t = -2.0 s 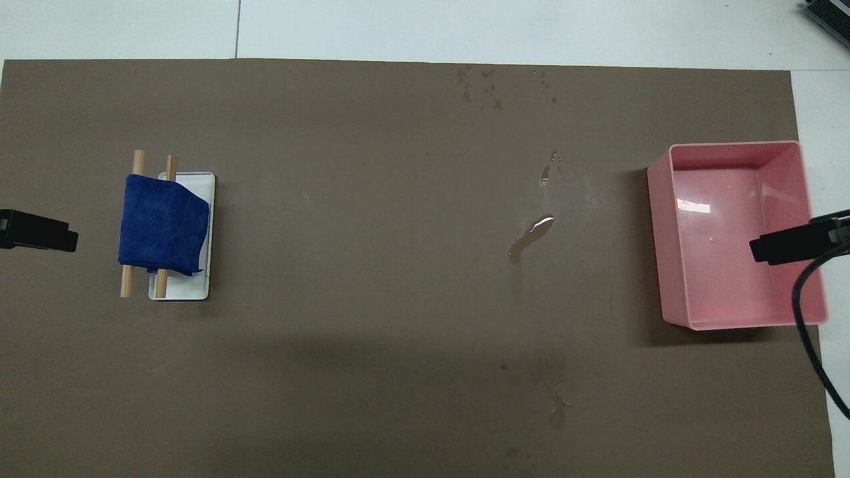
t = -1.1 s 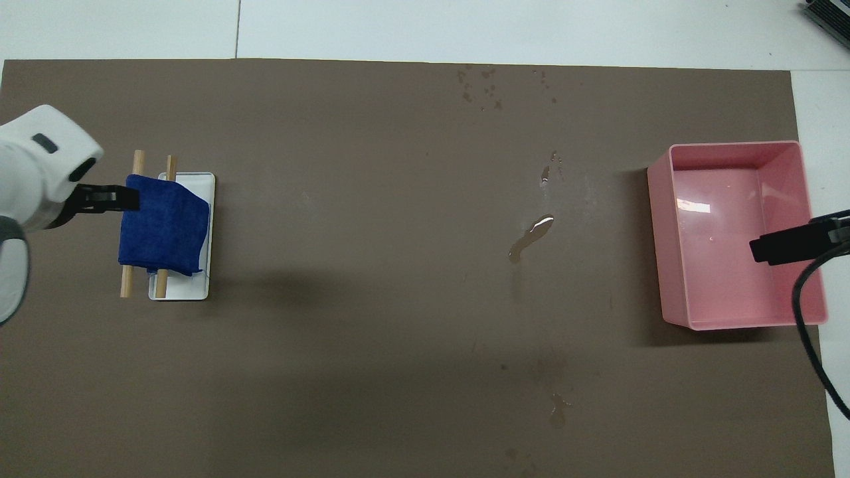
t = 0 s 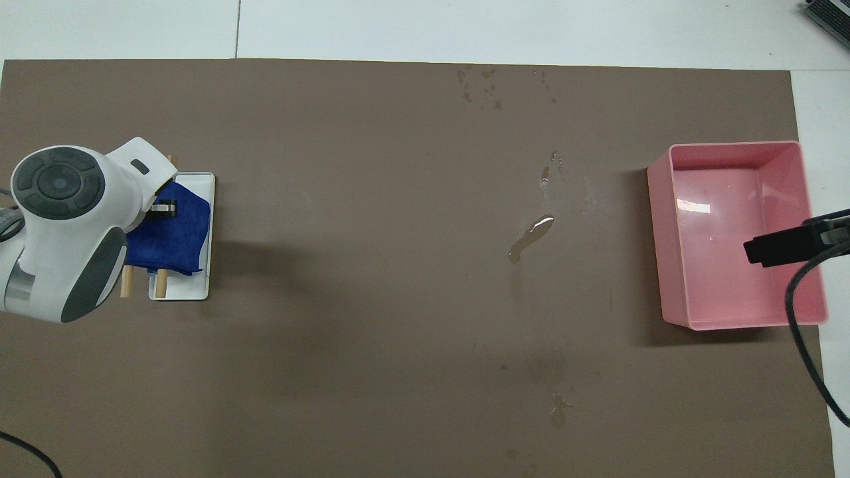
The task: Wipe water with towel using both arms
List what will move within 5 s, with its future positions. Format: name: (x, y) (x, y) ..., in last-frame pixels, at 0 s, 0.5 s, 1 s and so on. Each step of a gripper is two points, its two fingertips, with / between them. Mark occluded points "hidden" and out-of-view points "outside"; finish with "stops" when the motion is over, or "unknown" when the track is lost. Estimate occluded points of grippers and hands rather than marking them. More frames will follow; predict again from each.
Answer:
blue towel: (163, 224) (165, 224) (166, 224) (204, 225) (245, 226) (317, 228) (371, 242) (379, 268) (394, 278) stops
robot's left gripper: (154, 214)/(117, 214) (138, 212)/(125, 212) (135, 212)/(130, 212) (148, 203)/(145, 205) (217, 202)/(216, 207) (310, 194)/(311, 198) (355, 222)/(355, 226) (362, 265)/(363, 270) (381, 269)/(382, 274) (389, 267)/(389, 272) (389, 260)/(390, 276)
robot's right gripper: (836, 231)/(753, 252) (785, 240)/(711, 264) (709, 231)/(643, 260) (668, 230)/(606, 260) (601, 244)/(543, 276) (512, 281)/(454, 318) (453, 285)/(394, 325) (433, 262)/(373, 297) (427, 255)/(372, 286) (401, 270)/(389, 277) (402, 274)/(394, 279)

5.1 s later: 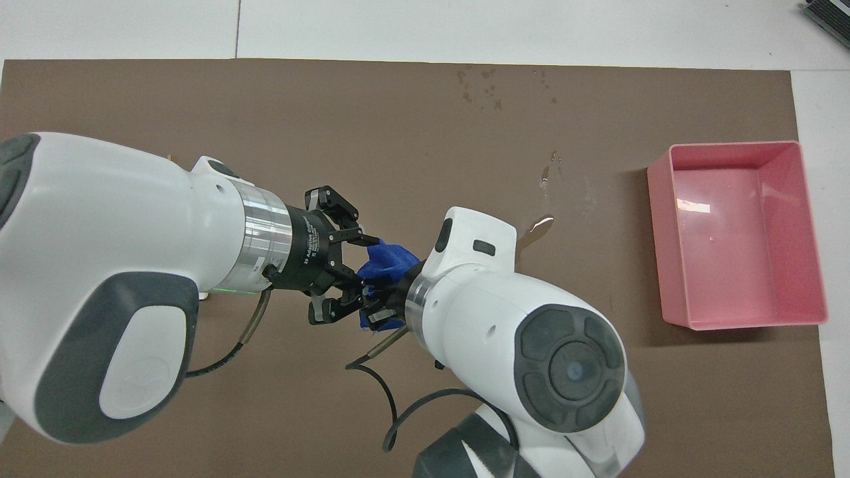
blue towel: (389, 279) (437, 261) (526, 215) (537, 195) hidden (528, 195) (520, 200) (511, 211) (512, 225) (513, 245) (494, 278)
robot's left gripper: (374, 244)/(377, 278) (271, 183)/(239, 245) (160, 194)/(96, 213) (98, 220)/(22, 219) stops
robot's right gripper: (402, 276)/(394, 280) (455, 250)/(448, 256) (543, 197)/(538, 204) (550, 182)/(548, 189) (543, 180)/(542, 186) (545, 189)/(542, 195) (520, 205)/(515, 210) (511, 218)/(506, 221) (512, 228)/(507, 231) (516, 250)/(511, 252) (495, 282)/(489, 284)

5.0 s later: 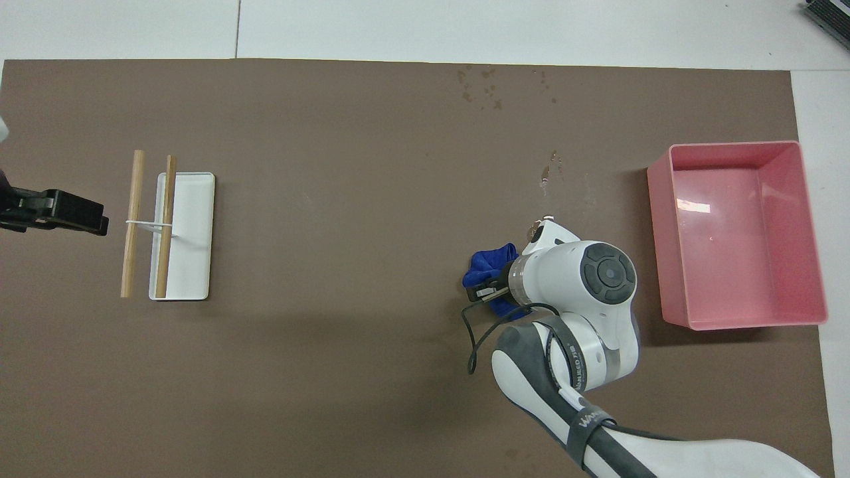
blue towel: (494, 278) (510, 270) (540, 231) (538, 212) (512, 226) (513, 226) (542, 210) (600, 211) (722, 209) (748, 202) (732, 200)
robot's left gripper: (100, 226)/(24, 224) (100, 226)/(24, 224) (102, 226)/(27, 224) (124, 225)/(51, 222) (123, 225)/(50, 222) (120, 225)/(47, 223) (109, 227)/(33, 223) (110, 228)/(35, 224) (124, 232)/(51, 227) (122, 227)/(49, 223) (115, 225)/(42, 223)
robot's right gripper: (495, 282)/(489, 284) (500, 287)/(494, 290) (550, 232)/(545, 236) (546, 207)/(541, 211) (510, 227)/(504, 228) (509, 227)/(503, 228) (549, 202)/(543, 205) (609, 201)/(603, 205) (728, 196)/(722, 202) (778, 175)/(772, 181) (746, 177)/(741, 184)

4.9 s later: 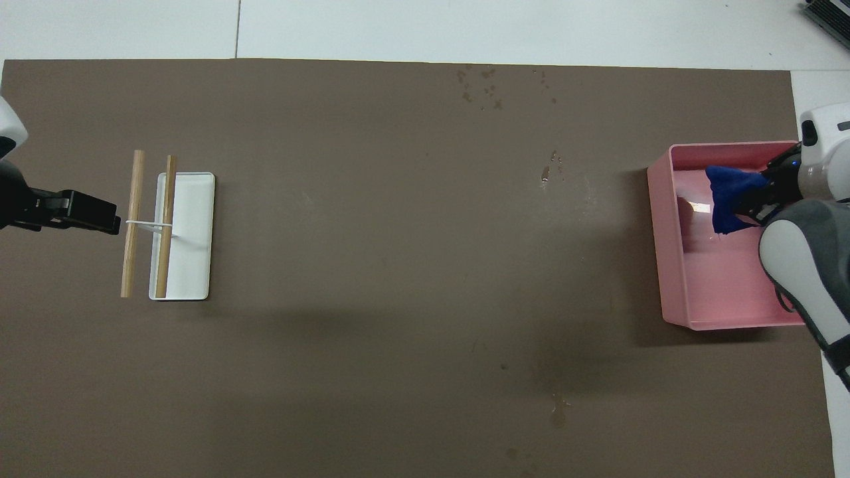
blue towel: (737, 199) (721, 200) (705, 202) stops
robot's right gripper: (749, 181)/(744, 188) (737, 183)/(730, 194) (742, 190)/(707, 227) (710, 195)/(662, 229) (708, 203)/(649, 233) (729, 234)/(657, 264) (731, 231)/(660, 258) (713, 211)/(647, 235) (717, 215)/(651, 238) (734, 212)/(665, 237) (743, 211)/(673, 235)

